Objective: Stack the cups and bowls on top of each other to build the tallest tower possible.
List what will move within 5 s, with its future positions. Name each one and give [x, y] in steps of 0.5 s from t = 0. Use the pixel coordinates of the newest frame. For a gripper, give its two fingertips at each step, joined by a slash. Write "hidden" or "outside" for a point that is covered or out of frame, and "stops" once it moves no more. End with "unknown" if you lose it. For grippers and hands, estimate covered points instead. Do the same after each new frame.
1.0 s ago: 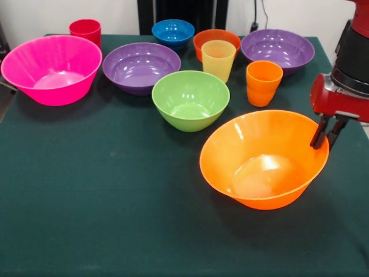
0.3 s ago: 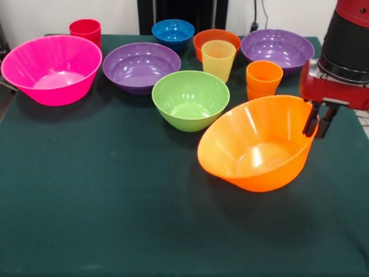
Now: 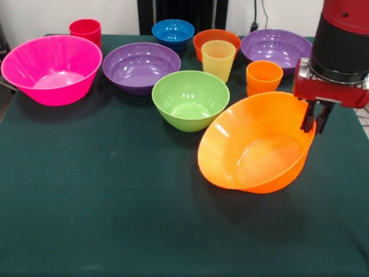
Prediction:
large orange bowl: [257, 143] [266, 135] [293, 140] [337, 149] [368, 148] [368, 142] [368, 129] [368, 118] [356, 102] [306, 74] [284, 64]
gripper: [314, 133]/[314, 133] [323, 130]/[323, 130] [349, 144]/[349, 144] outside outside outside outside outside [364, 78]/[364, 78] [304, 63]/[304, 63] [289, 68]/[289, 68]

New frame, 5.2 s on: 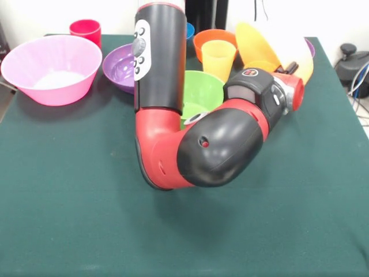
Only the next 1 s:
large orange bowl: [275, 61] [279, 59] [283, 58]
gripper: [292, 67]/[292, 67] [302, 64]/[302, 64] [305, 64]/[305, 64]

